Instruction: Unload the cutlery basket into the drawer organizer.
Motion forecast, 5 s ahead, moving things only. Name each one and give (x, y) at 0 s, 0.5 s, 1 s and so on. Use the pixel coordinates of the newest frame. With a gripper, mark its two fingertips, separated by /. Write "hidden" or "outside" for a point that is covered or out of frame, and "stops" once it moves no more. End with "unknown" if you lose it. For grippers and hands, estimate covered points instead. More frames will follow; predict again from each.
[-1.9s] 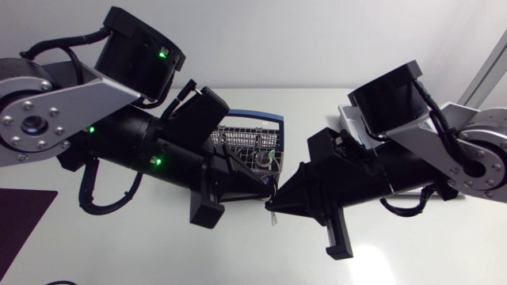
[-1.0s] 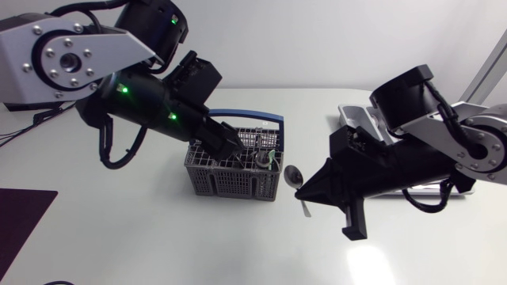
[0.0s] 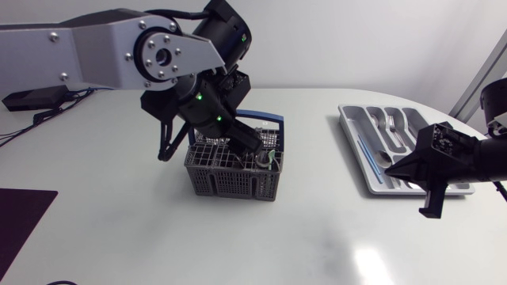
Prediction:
small metal spoon: (388, 166) (414, 171) (430, 176) (429, 182) (428, 185) (428, 185) (428, 185) hidden hidden hidden hidden
robot's left gripper: (222, 138)/(245, 153) (223, 142)/(248, 153) (224, 136)/(250, 145) (226, 136)/(252, 146) (225, 139)/(249, 151) (227, 140)/(250, 155) (227, 145)/(249, 162) (224, 145)/(245, 163) stops
robot's right gripper: (384, 176)/(384, 176) (414, 183)/(414, 183) (429, 176)/(429, 176) (435, 191)/(438, 167) (433, 199)/(436, 167) (421, 207)/(424, 174) (412, 211)/(414, 176) (398, 215)/(400, 179) (384, 212)/(387, 175) (374, 213)/(378, 175) (370, 216)/(374, 177)

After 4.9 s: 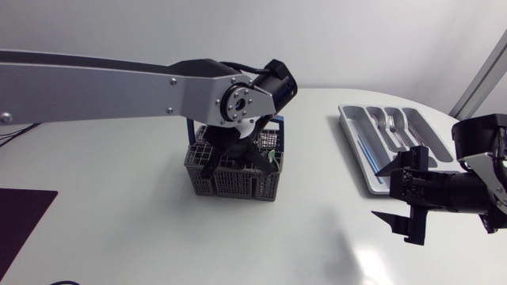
small metal spoon: hidden hidden hidden hidden hidden (245, 161) (254, 157) (259, 158) (263, 160) (269, 161) (279, 161)
robot's left gripper: (224, 148)/(244, 165) (217, 137)/(238, 155) (214, 120)/(237, 142) (216, 121)/(216, 121) (208, 104)/(208, 105) (221, 143)/(222, 143) (237, 145)/(237, 146) (243, 145)/(244, 146) (247, 148)/(247, 148) (243, 149)/(250, 151) (213, 124)/(250, 128)
robot's right gripper: (371, 216)/(375, 177) (365, 217)/(369, 178) (356, 219)/(359, 179) (339, 213)/(346, 173) (321, 196)/(333, 156) (300, 186)/(315, 147) (273, 184)/(283, 156) (259, 172)/(266, 156) (257, 164)/(259, 161) (259, 167)/(259, 167) (271, 168)/(271, 168)

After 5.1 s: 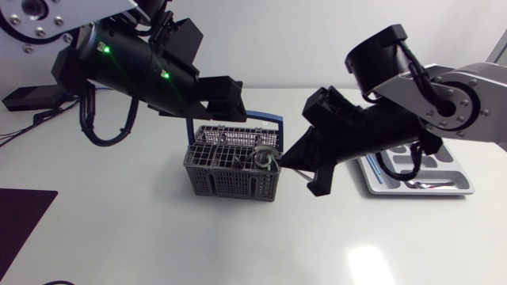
small metal spoon: (280, 161) (341, 153) (389, 160) (422, 163) (437, 169) (431, 181) (431, 182) (430, 183) (430, 184) (430, 184) hidden
robot's left gripper: (210, 122)/(248, 126) (189, 134)/(230, 137) (196, 145)/(239, 143) (206, 158)/(249, 148) (214, 161)/(255, 145) (220, 169)/(260, 149) (221, 175)/(258, 156) (218, 179)/(254, 160) (217, 177)/(252, 159) (219, 174)/(253, 156) (219, 173)/(253, 155)
robot's right gripper: (279, 166)/(279, 166) (336, 158)/(336, 158) (381, 163)/(381, 163) (417, 167)/(417, 167) (431, 174)/(431, 174) (431, 183)/(432, 175) (423, 187)/(427, 162) (400, 177)/(408, 146) (375, 185)/(384, 151) (363, 198)/(371, 162) (356, 204)/(364, 168)

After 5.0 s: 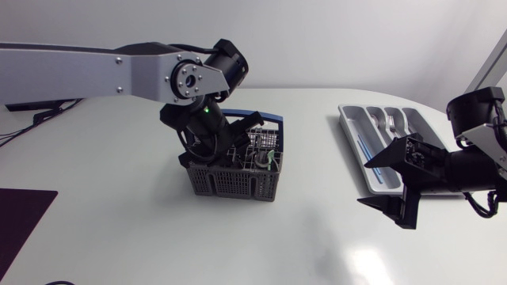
small metal spoon: (239, 165) (239, 165) (239, 164) (237, 161) (237, 155) (234, 150) (233, 148) (240, 157) (255, 169) (264, 180) (273, 191)
robot's left gripper: (219, 173)/(253, 155) (220, 173)/(253, 155) (222, 173)/(256, 154) (224, 173)/(257, 154) (222, 164)/(256, 142) (219, 155)/(255, 129) (232, 142)/(232, 142) (239, 152)/(239, 152) (260, 174)/(260, 174) (276, 198)/(277, 198) (282, 206)/(283, 205)
robot's right gripper: (356, 204)/(364, 168) (352, 206)/(360, 169) (352, 207)/(359, 171) (350, 209)/(357, 172) (345, 210)/(352, 172) (340, 210)/(348, 172) (337, 211)/(344, 173) (333, 206)/(341, 167) (315, 215)/(319, 171) (293, 230)/(293, 187) (279, 217)/(280, 192)

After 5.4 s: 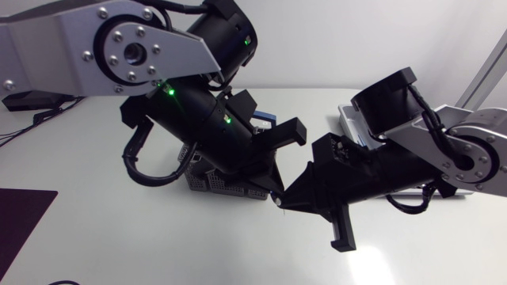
small metal spoon: (280, 199) (308, 189) (336, 179) (364, 169) (408, 164) (431, 163) (434, 167) (431, 174) (429, 181) stops
robot's left gripper: (282, 203)/(282, 203) (274, 200)/(291, 195) (242, 177)/(283, 155) (215, 163)/(255, 149) (215, 158)/(254, 154) (216, 155)/(254, 155) (217, 153)/(254, 158) (215, 152)/(250, 161) (221, 136)/(249, 153) (224, 141)/(245, 165) (225, 145)/(242, 167)
robot's right gripper: (277, 206)/(278, 202) (275, 206)/(275, 206) (291, 201)/(291, 201) (356, 179)/(356, 179) (403, 173)/(403, 172) (430, 170)/(430, 170) (437, 181)/(437, 179) (437, 190)/(442, 162) (422, 179)/(431, 148) (401, 181)/(409, 147) (386, 182)/(395, 148)

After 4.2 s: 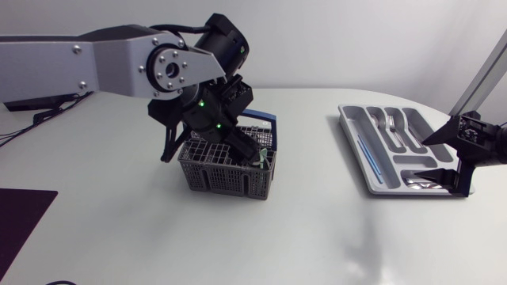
robot's left gripper: (223, 140)/(247, 160) (224, 145)/(243, 170) (226, 144)/(242, 166) (228, 142)/(243, 161) (231, 146)/(243, 162) (235, 150)/(241, 158) (236, 154)/(238, 157) (237, 151)/(238, 152) (237, 148)/(237, 149) (238, 131)/(238, 132) (234, 115)/(235, 116)
robot's right gripper: (412, 178)/(421, 146) (394, 179)/(402, 145) (385, 184)/(393, 150) (382, 186)/(391, 151) (381, 187)/(389, 151) (380, 187)/(388, 152) (379, 190)/(387, 154) (377, 191)/(385, 155) (375, 191)/(382, 156) stops

